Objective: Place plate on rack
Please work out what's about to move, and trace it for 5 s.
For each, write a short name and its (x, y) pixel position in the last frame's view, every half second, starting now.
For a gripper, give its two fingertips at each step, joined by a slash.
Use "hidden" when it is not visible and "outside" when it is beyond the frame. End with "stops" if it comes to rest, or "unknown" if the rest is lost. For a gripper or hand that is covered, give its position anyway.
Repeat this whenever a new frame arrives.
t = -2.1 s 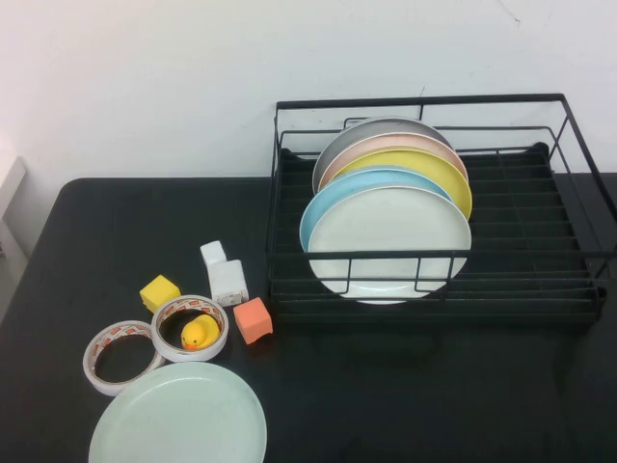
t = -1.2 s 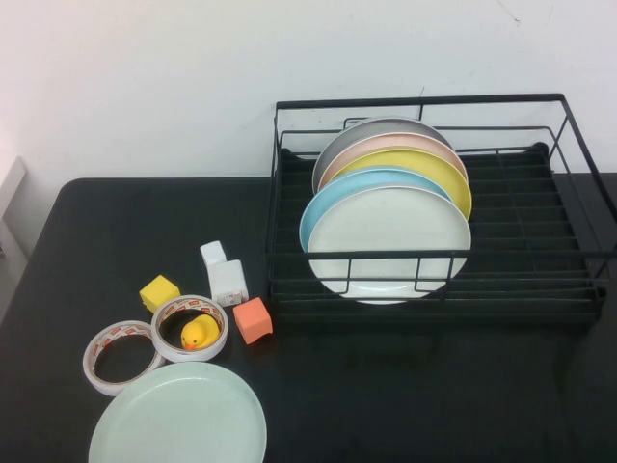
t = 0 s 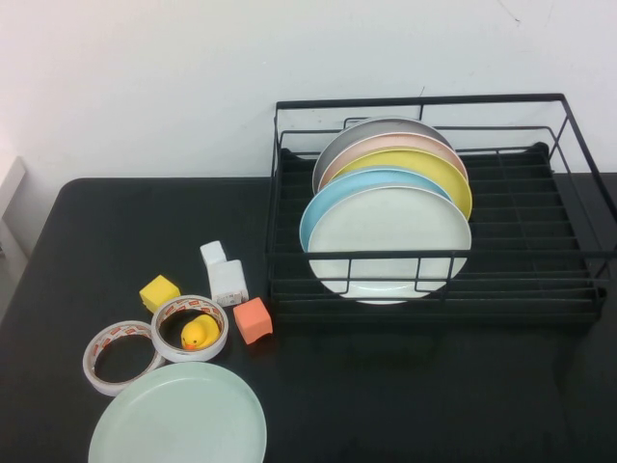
mint green plate: (177, 434) (177, 434) (177, 434) (177, 434) (177, 434) (177, 434) (179, 431) (197, 417) (253, 403) (291, 361) (318, 293)
white tape roll: (190, 329) (190, 329) (190, 329) (190, 329) (190, 329) (190, 329) (189, 327) (185, 320) (182, 314) stops
yellow rubber duck: (200, 333) (200, 333) (200, 333) (200, 333) (200, 333) (200, 333) (198, 331) (193, 324) (192, 318) stops
yellow cube: (160, 294) (160, 294) (160, 294) (160, 294) (160, 294) (160, 294) (159, 293) (154, 286) (150, 283) stops
robot's left gripper: outside outside (2, 428)/(2, 428) (92, 441)/(92, 441) outside/(121, 461) (62, 446)/(99, 433) (90, 453)/(124, 443) (111, 455)/(116, 453) (180, 415)/(181, 415) (242, 399)/(243, 399) (213, 285)/(214, 285)

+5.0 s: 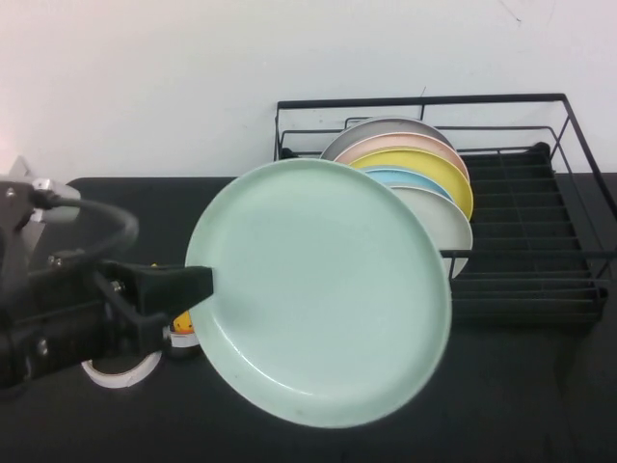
mint green plate: (318, 293) (393, 344) (388, 333) (389, 319) (404, 234) (434, 121) (448, 86) (461, 34) (441, 12) (438, 7) (418, 37)
robot's left gripper: (213, 285)/(214, 285) (263, 305)/(264, 305) (262, 293)/(263, 293) (264, 293)/(265, 294) (255, 294)/(280, 308) (153, 203)/(160, 204) (119, 353)/(119, 353) (195, 448)/(195, 448) outside stops
robot's right gripper: outside (582, 258)/(586, 239) (506, 285)/(512, 237) (421, 328)/(424, 313) (436, 196)/(440, 179) (465, 89)/(469, 68) (494, 62)/(496, 39) (484, 7)/outside outside outside (442, 19)/(447, 8)

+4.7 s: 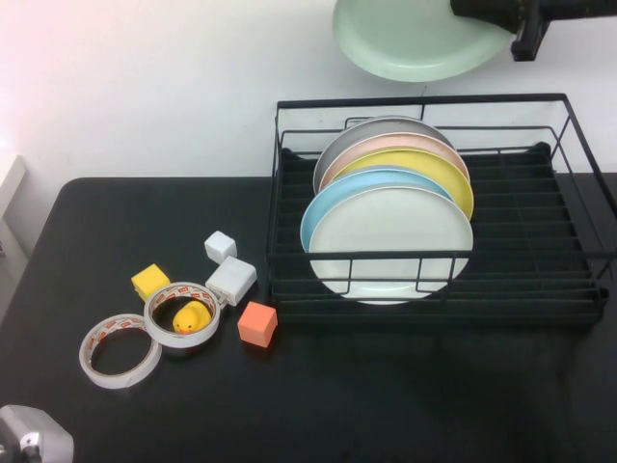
mint green plate: (426, 17) (413, 50) (401, 85) (389, 130) (382, 141) (375, 152) (370, 161) (375, 160) (379, 160) stops
robot's left gripper: outside outside outside outside outside outside outside (176, 413)/(176, 413) (125, 348)/(125, 348) (130, 346)/(130, 346) (133, 348)/(133, 348)
robot's right gripper: (449, 4)/outside (438, 41)/(442, 31) (424, 84)/(427, 75) (413, 120)/(416, 111) (413, 125)/(419, 108) (425, 81)/(438, 53) outside outside outside outside outside

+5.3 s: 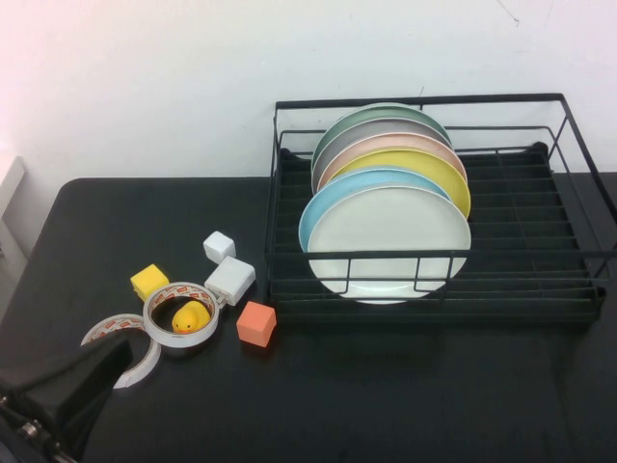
robot's left gripper: (133, 348)/(133, 348) (134, 348)/(134, 348) (134, 348)/(134, 348) (134, 349)/(134, 349) (134, 349)/(134, 349) (134, 349)/(134, 349) (135, 349)/(135, 349) (101, 335)/(101, 335) (42, 413)/(42, 413) outside outside

